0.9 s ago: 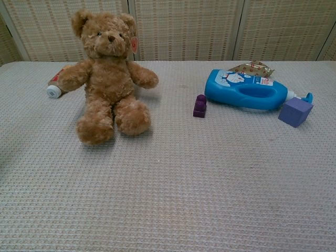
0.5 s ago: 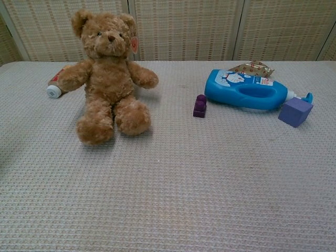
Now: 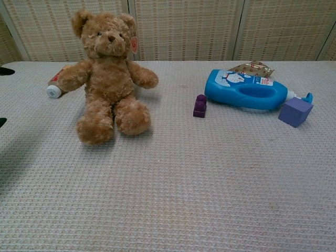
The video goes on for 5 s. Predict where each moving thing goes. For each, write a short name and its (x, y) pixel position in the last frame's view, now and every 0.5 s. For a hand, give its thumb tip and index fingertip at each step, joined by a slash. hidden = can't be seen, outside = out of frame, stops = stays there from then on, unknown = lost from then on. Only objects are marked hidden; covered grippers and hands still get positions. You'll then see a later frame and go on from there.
brown teddy bear: (109, 79) (109, 79) (109, 79) (109, 79) (109, 79) (109, 79) (112, 78) stops
five-fingered robot hand: (6, 120)/(14, 72) (48, 94)/(39, 58) (64, 94)/(51, 62) (69, 89)/(54, 59) (71, 90)/(58, 61) (70, 89)/(61, 68) (72, 86)/(66, 69) (73, 87)/(68, 70) (76, 90)/(70, 74) (77, 90)/(71, 75) (66, 78)/(66, 54)

